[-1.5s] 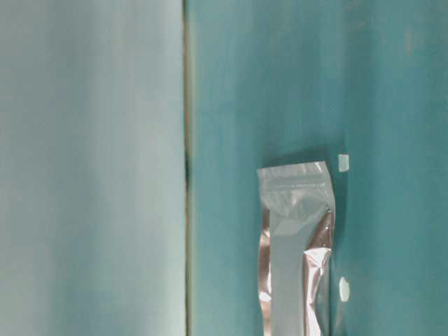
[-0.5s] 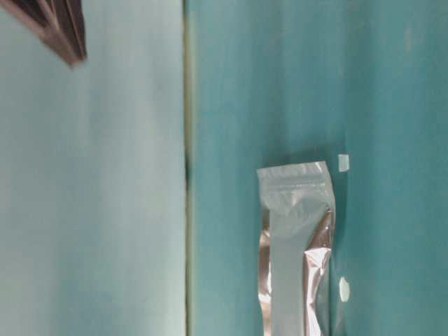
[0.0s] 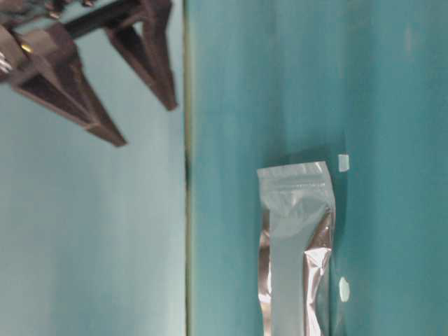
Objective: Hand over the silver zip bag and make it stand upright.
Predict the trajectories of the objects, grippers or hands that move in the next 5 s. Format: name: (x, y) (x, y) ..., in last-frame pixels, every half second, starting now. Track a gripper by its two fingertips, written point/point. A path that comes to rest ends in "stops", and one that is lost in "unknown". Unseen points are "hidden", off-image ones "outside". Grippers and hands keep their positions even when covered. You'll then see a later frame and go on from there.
silver zip bag: (295, 276) (295, 276) (295, 276) (296, 277) (296, 279) (255, 258) (205, 158) (207, 136) (221, 147) (221, 155) (221, 155)
left gripper: (122, 144)/(172, 107) (181, 169)/(225, 133) (241, 195)/(278, 160) (274, 223)/(300, 188) (297, 218)/(300, 208) (195, 209)/(201, 202) (121, 153)/(120, 150) (138, 139)/(136, 138) (155, 155)/(153, 153) (156, 167)/(153, 165) (157, 166)/(155, 165)

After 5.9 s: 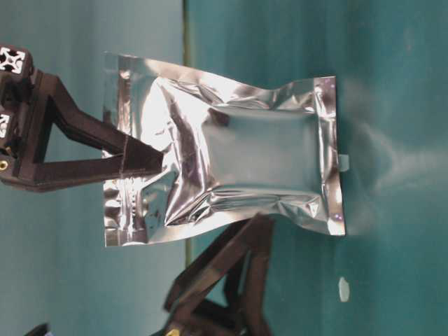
silver zip bag: (224, 154) (225, 153) (225, 153) (225, 153) (225, 153) (229, 161) (233, 162) stops
left gripper: (162, 162)/(160, 162) (163, 161)/(161, 161) (164, 161)/(161, 161) (164, 161)/(161, 161) (164, 160)/(161, 160) (181, 137)/(159, 153) (67, 69)/(59, 59) outside outside outside outside
right gripper: (266, 216)/(246, 215) (298, 160)/(273, 167) (308, 139)/(285, 148) (303, 140)/(289, 147) (299, 141)/(292, 146) (304, 146)/(297, 151) (312, 146)/(305, 152) (315, 147)/(308, 153) stops

